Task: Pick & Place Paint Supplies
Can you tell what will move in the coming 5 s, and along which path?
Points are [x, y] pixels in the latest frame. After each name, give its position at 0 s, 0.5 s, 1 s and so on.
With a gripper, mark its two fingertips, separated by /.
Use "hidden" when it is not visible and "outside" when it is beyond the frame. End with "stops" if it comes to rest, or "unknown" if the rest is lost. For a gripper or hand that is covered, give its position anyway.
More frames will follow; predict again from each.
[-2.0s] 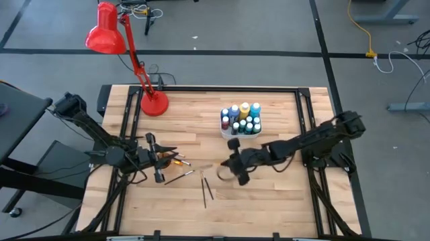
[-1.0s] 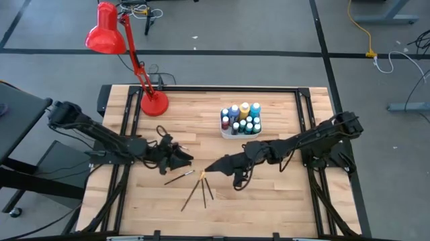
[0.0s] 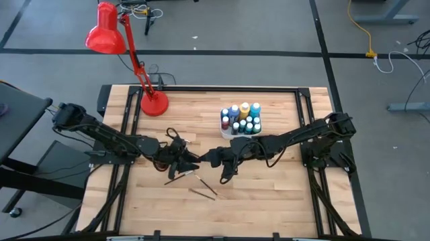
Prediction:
thin paintbrush with tan bristles: [200, 193] [201, 206] [202, 214] [203, 220] [205, 222] [206, 225] stops
black paintbrush with fine tip: [206, 184] [202, 193] [201, 202] [201, 208] [201, 210] [201, 212] stops
thin brown paintbrush: [198, 159] [199, 157] [200, 158] [199, 162] [197, 170] [195, 179] [192, 177] [186, 174] [187, 168] [191, 162] [188, 149]
robot's left gripper: [201, 162]/[199, 168] [201, 162]/[199, 169] [201, 161]/[199, 168] [201, 160]/[200, 167] [201, 160]/[200, 167] [202, 155]/[201, 163] [202, 161]/[201, 167] [201, 162]/[200, 168] [200, 162]/[199, 167] [201, 160]/[201, 161] [201, 151]/[201, 152]
robot's right gripper: [198, 160]/[198, 160] [206, 156]/[206, 154] [216, 166]/[216, 160] [212, 167]/[213, 161] [215, 162]/[215, 161] [216, 160]/[216, 160] [206, 166]/[206, 166] [201, 161]/[201, 161] [200, 157]/[200, 157] [201, 158]/[200, 157] [209, 147]/[208, 145]

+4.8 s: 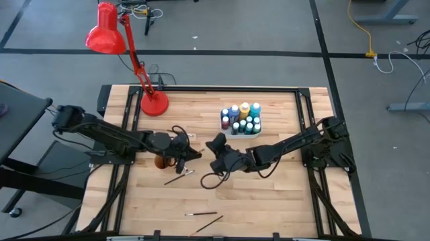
black paintbrush with fine tip: [201, 214] [201, 214] [201, 214] [201, 214] [201, 214] [201, 214] [201, 214] [202, 216] [202, 218] [204, 213] [208, 197]
thin brown paintbrush: [192, 156] [179, 142] [167, 152] [167, 156] [166, 159] [164, 159] [160, 159] stops
robot's left gripper: [201, 156]/[201, 157] [189, 138]/[189, 139] [175, 156]/[175, 157] [173, 162]/[173, 162] [174, 160]/[173, 163] [172, 157]/[171, 161] [166, 158]/[164, 162] [168, 164]/[166, 168] [170, 167]/[167, 170] stops
robot's right gripper: [206, 146]/[205, 144] [212, 153]/[212, 151] [209, 165]/[209, 163] [209, 169]/[208, 166] [206, 187]/[204, 184] [206, 204]/[203, 198] [209, 208]/[205, 200] [211, 216]/[208, 208] [213, 217]/[210, 209] [210, 209]/[209, 207] [206, 198]/[206, 197]

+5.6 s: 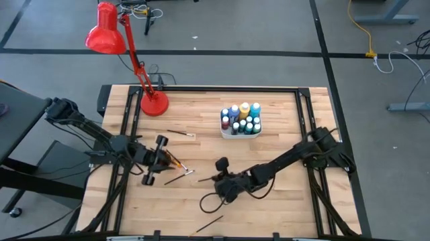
black paintbrush with fine tip: [213, 178] [214, 163] [215, 149] [200, 148] [188, 151] [187, 153] [185, 152] [176, 153] [164, 158] [160, 155] [159, 154]
robot's left gripper: [176, 165]/[175, 169] [184, 141]/[186, 150] [184, 139]/[186, 149] [184, 145]/[185, 155] [184, 147]/[184, 158] [183, 155]/[183, 156] [186, 151]/[186, 152] [183, 144]/[183, 145] [165, 164]/[165, 164] [160, 156]/[160, 159] [162, 159]/[163, 164]
robot's right gripper: [212, 179]/[212, 179] [220, 151]/[219, 151] [223, 146]/[223, 145] [200, 149]/[200, 148] [197, 149]/[197, 149] [197, 151]/[197, 150] [199, 154]/[199, 148] [203, 179]/[202, 172] [207, 188]/[205, 181] [215, 204]/[212, 197] [218, 216]/[215, 210]

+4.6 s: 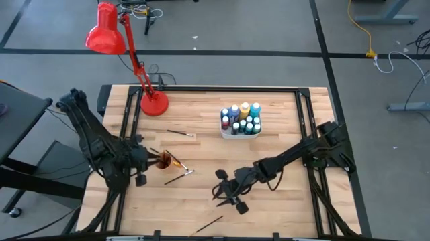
thin paintbrush with tan bristles: [206, 226] [206, 225] [206, 225] [205, 221] [204, 214] [204, 199] [205, 184] [203, 175] [199, 169] stops
brown paintbrush with silver ferrule: [177, 160] [177, 160] [177, 160] [177, 160] [177, 160] [177, 160] [177, 160] [177, 160] [177, 160] [170, 150] [161, 137]
robot's left gripper: [160, 157]/[161, 161] [163, 160]/[164, 165] [168, 166]/[168, 172] [169, 168]/[169, 174] [170, 169]/[169, 175] [175, 171]/[175, 177] [183, 164]/[183, 170] [194, 164]/[194, 175] [194, 162]/[194, 173] [195, 166]/[194, 177] [195, 166]/[194, 177]
robot's right gripper: [216, 206]/[213, 200] [219, 219]/[216, 213] [221, 225]/[218, 219] [216, 217]/[216, 216] [214, 208]/[214, 208] [213, 196]/[213, 196] [219, 176]/[219, 176] [218, 170]/[218, 169] [207, 172]/[206, 166] [204, 168]/[203, 161] [207, 166]/[206, 164]

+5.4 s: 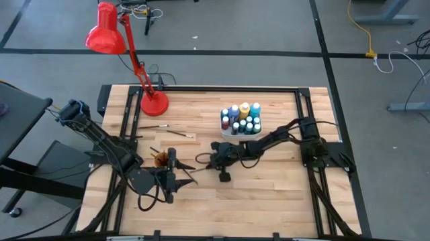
thin paintbrush with tan bristles: [200, 169] [198, 173] [195, 177] [191, 180] [189, 180] [190, 180] [199, 177] [225, 166] [226, 166] [211, 171] [211, 171]
dark paintbrush with silver ferrule: [188, 174] [185, 179] [183, 183] stops
robot's left gripper: [195, 168]/[195, 179] [195, 167]/[195, 178] [196, 165]/[196, 176] [197, 166]/[196, 177] [197, 167]/[196, 178] [197, 167]/[196, 178] [197, 167]/[196, 178] [197, 165]/[196, 176] [205, 163]/[204, 173] [208, 169]/[206, 177] [208, 171]/[207, 174]
robot's right gripper: [208, 170]/[208, 170] [214, 164]/[214, 164] [203, 177]/[202, 173] [196, 184]/[194, 178] [193, 185]/[191, 180] [193, 184]/[192, 184] [196, 183]/[196, 183] [223, 168]/[223, 167] [222, 170]/[222, 170] [210, 171]/[210, 171] [210, 171]/[210, 171]

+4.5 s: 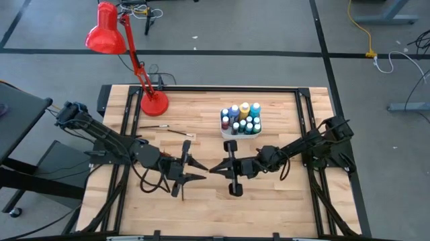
thin paintbrush with tan bristles: [211, 171] [211, 171] [210, 171] [190, 157] [164, 145] [159, 147] [162, 155] [164, 158] stops
robot's left gripper: [208, 169]/[206, 177] [208, 171]/[207, 174] [208, 167]/[208, 167] [194, 156]/[194, 156] [163, 142]/[163, 142] [156, 140]/[156, 140] [158, 151]/[158, 152] [164, 149]/[165, 152] [176, 150]/[176, 152] [176, 154]/[176, 156] [176, 154]/[176, 156]
robot's right gripper: [210, 171]/[210, 171] [210, 171]/[210, 171] [208, 173]/[208, 172] [206, 175]/[205, 169] [206, 176]/[205, 170] [206, 176]/[205, 170] [206, 176]/[205, 170] [205, 174]/[205, 167] [194, 154]/[195, 148] [190, 141]/[191, 134] [190, 139]/[191, 132]

